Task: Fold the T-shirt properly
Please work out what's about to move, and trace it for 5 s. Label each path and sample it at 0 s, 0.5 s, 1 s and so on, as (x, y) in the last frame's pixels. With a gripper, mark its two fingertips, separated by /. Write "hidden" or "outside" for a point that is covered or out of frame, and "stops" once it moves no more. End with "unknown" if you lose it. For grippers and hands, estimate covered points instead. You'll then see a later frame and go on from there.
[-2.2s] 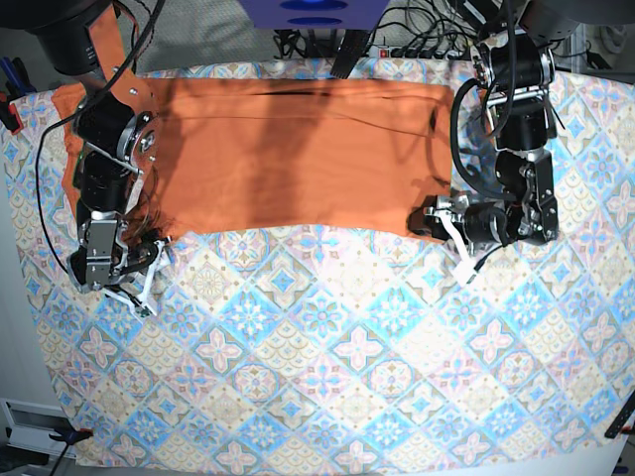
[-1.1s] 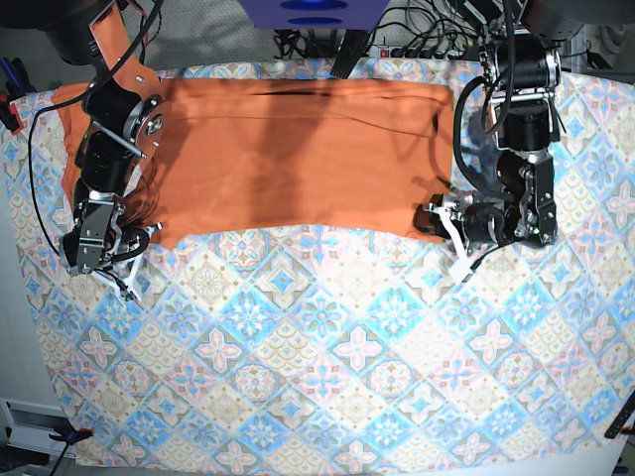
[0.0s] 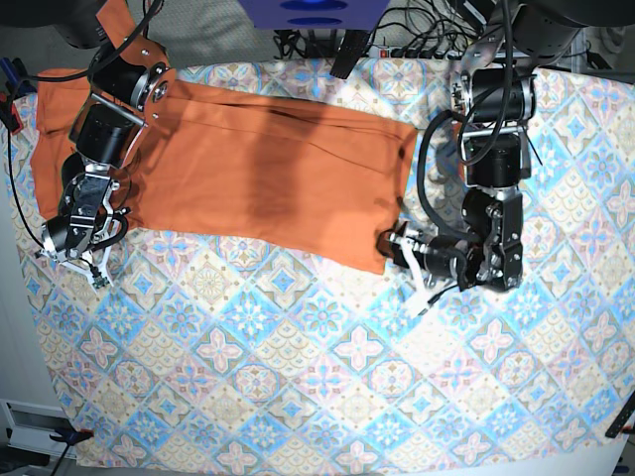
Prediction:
orange T-shirt: (224, 168) (223, 169) (222, 169) (228, 173) (238, 180) (239, 171) (238, 165) (240, 158) (236, 158) stops
robot's left gripper: (403, 241)/(387, 234) (384, 258)/(364, 249) (373, 246)/(350, 239) (347, 225)/(346, 224) (383, 256)/(382, 255) (408, 230)/(407, 229) (411, 221)/(410, 220) (424, 215)/(423, 215) (433, 196)/(432, 195) (449, 205)/(442, 200) (449, 205)/(443, 200)
robot's right gripper: (84, 222)/(81, 223) (85, 219)/(82, 221) (86, 213)/(83, 214) (76, 218)/(72, 220) (74, 216)/(71, 218) (88, 203)/(84, 205) (69, 181)/(65, 183) (54, 149)/(50, 151) (72, 120)/(69, 122) (70, 108)/(66, 110) (93, 109)/(65, 126)

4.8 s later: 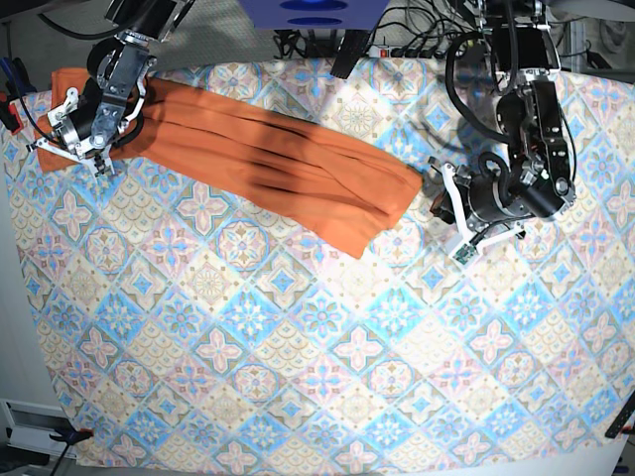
robot's left gripper: (448, 205)/(441, 200) (450, 205)/(443, 200) (442, 264)/(416, 245) (417, 228)/(397, 217) (379, 266)/(357, 250) (368, 238)/(347, 228) (405, 217)/(384, 205) (417, 210)/(396, 196) (444, 215)/(421, 202) (428, 207)/(405, 193) (403, 190)/(381, 175)
robot's right gripper: (72, 103)/(63, 108) (94, 105)/(54, 128) (72, 115)/(30, 133) (73, 115)/(32, 133) (76, 120)/(34, 138) (75, 118)/(33, 137) (74, 119)/(32, 137) (67, 112)/(25, 128) stops

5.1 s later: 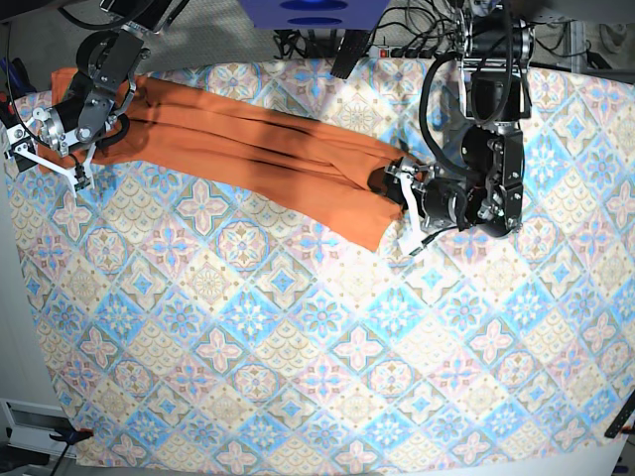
orange T-shirt: (234, 152) (231, 152) (263, 157) (296, 162) (319, 167) (308, 169) (288, 173) (280, 172) stops
robot's left gripper: (402, 184)/(381, 171) (374, 169)/(372, 168) (432, 181)/(431, 181) (493, 189)/(492, 188) (473, 251)/(472, 251) (372, 236)/(371, 236) (287, 160)/(287, 159) (274, 131)/(273, 130) (285, 106)/(285, 101) (275, 132)/(272, 105) (261, 182)/(256, 157)
robot's right gripper: (67, 112)/(25, 128) (67, 111)/(25, 127) (66, 110)/(24, 126) (65, 100)/(22, 111) (66, 104)/(23, 115) (65, 103)/(23, 114) (67, 106)/(24, 116) (72, 105)/(29, 116) (71, 109)/(28, 120) (72, 107)/(29, 118) (74, 123)/(31, 133)

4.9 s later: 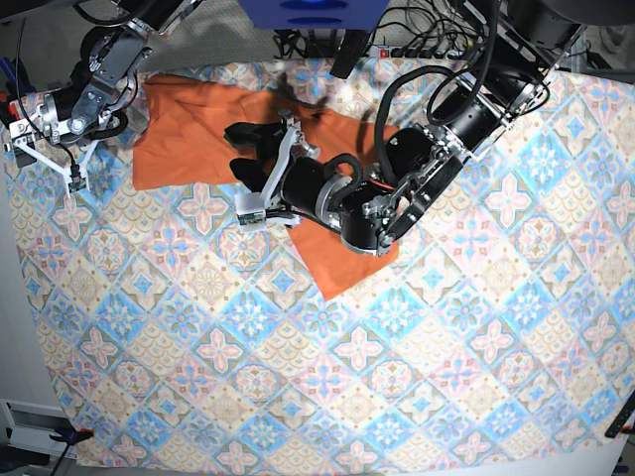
robot's left gripper: (249, 160)/(246, 131) (428, 237)/(418, 225) (461, 191)/(449, 179) (465, 187)/(453, 176) (464, 189)/(452, 178) (463, 189)/(451, 178) (462, 188)/(451, 177) (451, 179)/(440, 167) (457, 181)/(446, 169) stops
robot's right gripper: (74, 121)/(31, 132) (75, 123)/(32, 133) (62, 116)/(19, 118) (96, 118)/(53, 119) (118, 127)/(75, 126) (87, 133)/(43, 128) (136, 157)/(90, 171) (166, 158)/(123, 156) (172, 125)/(134, 118) (179, 108)/(143, 101) (186, 100)/(149, 101)

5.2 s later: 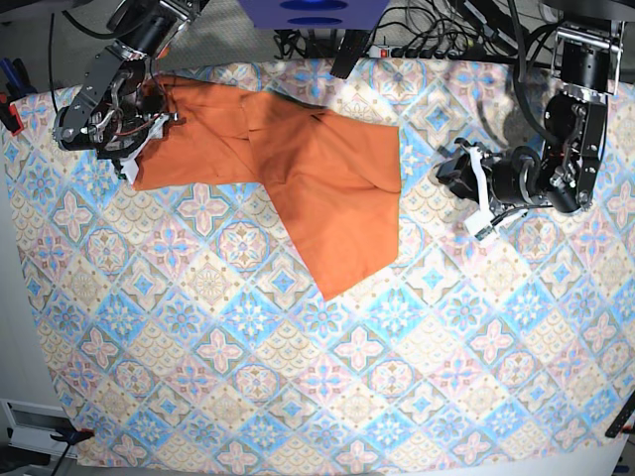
orange T-shirt: (281, 171) (291, 175) (298, 179) (304, 184) (324, 190) (339, 193) (352, 192) (349, 186) stops
robot's left gripper: (456, 179)/(446, 167) (455, 177)/(444, 165) (450, 176)/(439, 164) (466, 175)/(454, 162) (511, 188)/(498, 177) (519, 180)/(506, 169) (538, 177)/(525, 168) (531, 168)/(518, 159) (492, 164)/(481, 150) (461, 120)/(454, 107) (442, 114)/(436, 102)
robot's right gripper: (175, 103)/(151, 104) (179, 127)/(171, 128) (163, 162)/(158, 163) (198, 158)/(192, 161) (289, 160)/(283, 164) (339, 154)/(333, 158) (390, 147)/(382, 156) (406, 156)/(381, 184) (303, 214)/(289, 217) (253, 206)/(244, 206) (241, 189)/(232, 189)

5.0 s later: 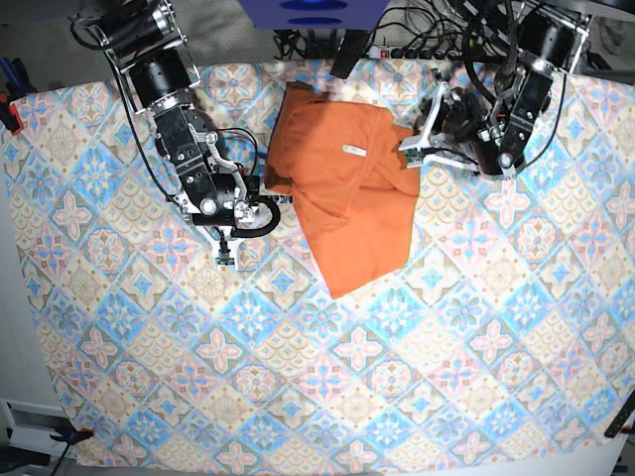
orange T-shirt: (348, 184) (337, 187) (303, 212) (296, 216) stops
robot's left gripper: (442, 114)/(436, 102) (403, 146)/(398, 135) (381, 192)/(373, 182) (378, 215)/(365, 203) (448, 215)/(442, 209) (495, 176)/(490, 170) (492, 119)/(486, 112) (472, 68)/(469, 65) (477, 17)/(475, 14) (451, 2)/outside (410, 11)/(408, 10)
robot's right gripper: (241, 189)/(232, 189) (232, 174)/(223, 174) (233, 152)/(224, 152) (245, 168)/(235, 169) (171, 205)/(168, 204) (99, 135)/(96, 133) (75, 52)/(73, 50) (83, 15)/(81, 13) outside outside outside

